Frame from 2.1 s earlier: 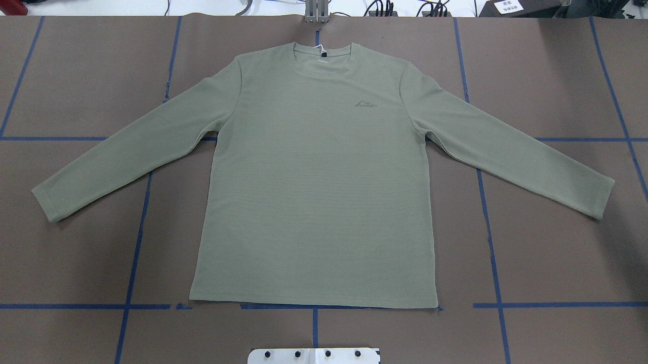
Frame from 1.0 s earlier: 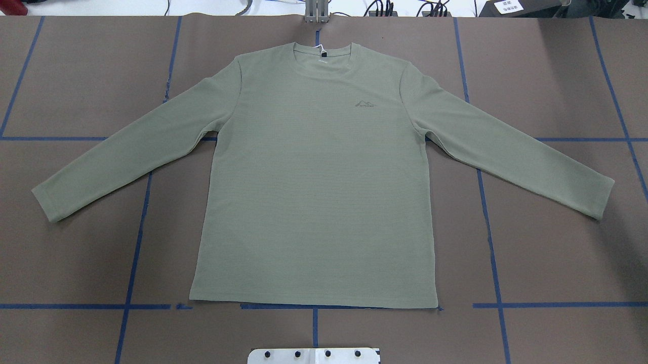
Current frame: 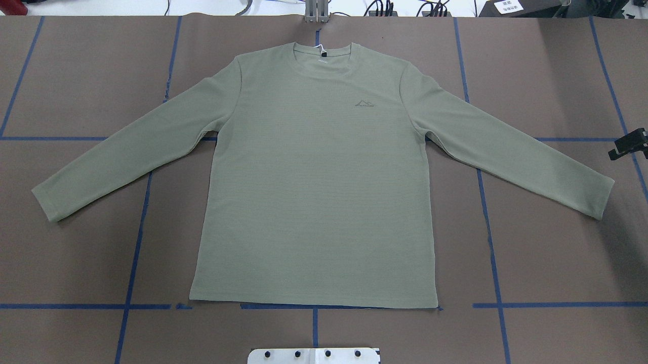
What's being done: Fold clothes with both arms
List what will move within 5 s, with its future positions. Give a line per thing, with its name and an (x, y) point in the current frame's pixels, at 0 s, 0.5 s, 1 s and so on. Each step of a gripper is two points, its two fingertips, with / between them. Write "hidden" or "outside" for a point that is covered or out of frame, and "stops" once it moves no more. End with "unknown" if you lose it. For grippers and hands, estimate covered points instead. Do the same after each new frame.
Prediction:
sage green long-sleeve shirt: (320, 174) (320, 174) (320, 174) (320, 174) (320, 174) (320, 174) (315, 174) (307, 174) (298, 175) stops
robot's right gripper: (610, 157)/(642, 156) (601, 167)/(631, 168) (598, 172)/(629, 174) (596, 173)/(624, 175) (593, 175)/(617, 177) (602, 180)/(605, 180) (591, 171)/(592, 171) (495, 113)/(496, 113) (320, 78)/(321, 79) (237, 109)/(240, 110) (211, 98)/(236, 115)

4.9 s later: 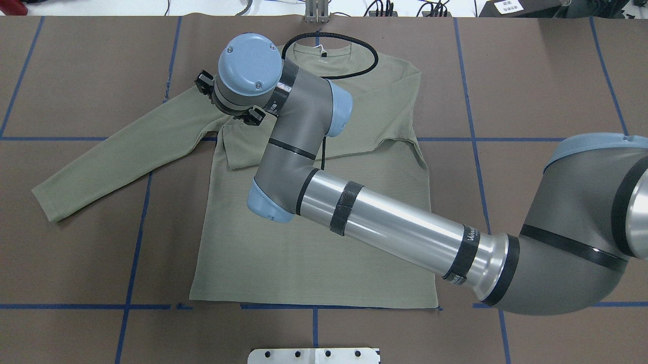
robot's left gripper: outside (6, 134)/(39, 136) (23, 160)/(51, 160) (19, 175)/(46, 173) (23, 184)/(49, 183) (26, 188)/(45, 187) (34, 189)/(40, 188) (38, 188)/(38, 188) (46, 188)/(46, 188) (32, 188)/(42, 188) (34, 189)/(47, 189)
robot's right gripper: (213, 99)/(236, 115) (257, 88)/(289, 113) (374, 72)/(402, 101) (404, 69)/(432, 98) stops

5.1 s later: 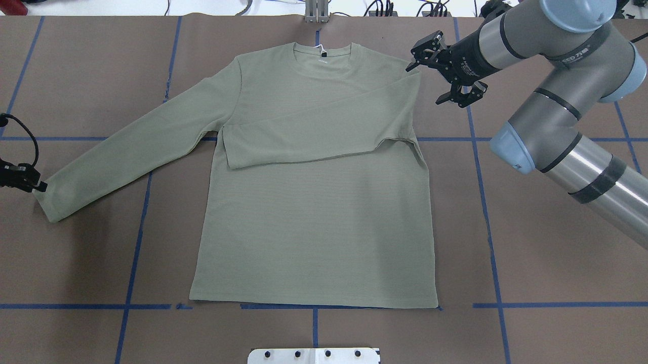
sage green long-sleeve shirt: (295, 176) (295, 176) (295, 176) (295, 176) (295, 176) (296, 176) (303, 177) (311, 178) (314, 179) stops
robot's left gripper: (35, 190)/(48, 189) (31, 188)/(48, 188) (29, 189)/(48, 189) (30, 190)/(48, 190) (35, 191)/(49, 190) (55, 188)/(56, 188) (120, 155)/(120, 155) (245, 113)/(245, 113) (359, 98)/(360, 98) (398, 99)/(399, 98) (410, 106)/(427, 96)
robot's right gripper: (409, 70)/(436, 100) (409, 71)/(436, 100) (409, 70)/(436, 100) (410, 71)/(437, 101) (410, 71)/(438, 101) (413, 74)/(440, 104) (442, 82)/(470, 109) (497, 95)/(527, 116) (512, 100)/(544, 119) (521, 103)/(552, 122) (520, 105)/(551, 125)

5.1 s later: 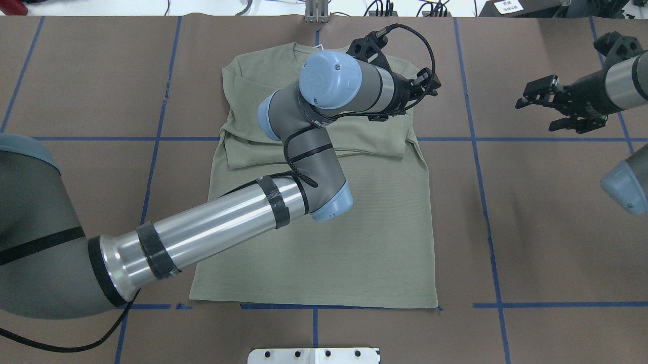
robot's left gripper: (408, 108)/(430, 95) (360, 124)/(390, 106) (302, 130)/(329, 111) (294, 131)/(321, 111) (293, 128)/(320, 108) (293, 128)/(320, 108) (290, 128)/(317, 107) (272, 145)/(299, 124) (237, 221)/(269, 204) (171, 278)/(205, 264) (174, 302)/(207, 289)
robot's right gripper: (515, 107)/(546, 127) (455, 164)/(486, 186) (414, 246)/(447, 272) (413, 284)/(444, 311) (418, 289)/(446, 313) (421, 288)/(444, 308) (433, 297)/(434, 298) (433, 296)/(433, 296) (430, 297)/(430, 297) stops

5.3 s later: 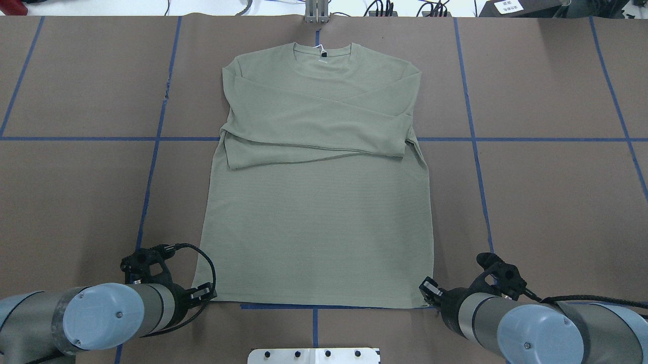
sage green long-sleeve shirt: (318, 180) (318, 180) (318, 180) (319, 180) (324, 186) (328, 201) (326, 175) (325, 150) (323, 131) stops
robot's left gripper: (180, 305)/(210, 293) (184, 302)/(209, 292) (190, 299)/(204, 294) (200, 294)/(200, 294) (207, 317)/(208, 317) (213, 311)/(213, 310) (229, 193)/(229, 193) (211, 109)/(211, 109) (217, 93)/(217, 93) (217, 89)/(217, 88) (218, 85)/(218, 85)
robot's right gripper: (428, 297)/(428, 297) (429, 296)/(429, 297) (429, 296)/(429, 296) (430, 295)/(430, 295) (450, 314)/(451, 314) (459, 286)/(459, 286) (446, 173)/(446, 173) (441, 100)/(441, 100) (426, 78)/(426, 78) (426, 74)/(426, 74) (427, 73)/(427, 73)

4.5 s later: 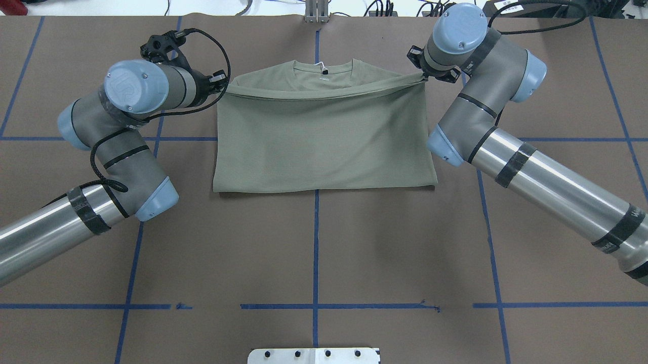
sage green long-sleeve shirt: (324, 128) (324, 127) (324, 127) (324, 127) (324, 127) (324, 127) (324, 127) (329, 139) (341, 167) (355, 201) (371, 242)
robot's left gripper: (217, 88)/(217, 88) (218, 85)/(218, 85) (217, 83)/(218, 82) (208, 78)/(221, 71) (212, 72)/(225, 65) (211, 69)/(224, 61) (211, 68)/(225, 61) (213, 67)/(226, 60) (228, 79)/(242, 71) (228, 141)/(254, 125) (238, 189)/(267, 169)
robot's right gripper: (426, 74)/(426, 74) (427, 73)/(428, 73) (423, 70)/(427, 72) (424, 88)/(437, 97) (414, 136)/(432, 153) (419, 157)/(438, 175) (419, 168)/(438, 186) (430, 180)/(433, 183) (426, 228)/(427, 229) (437, 340)/(438, 341) outside

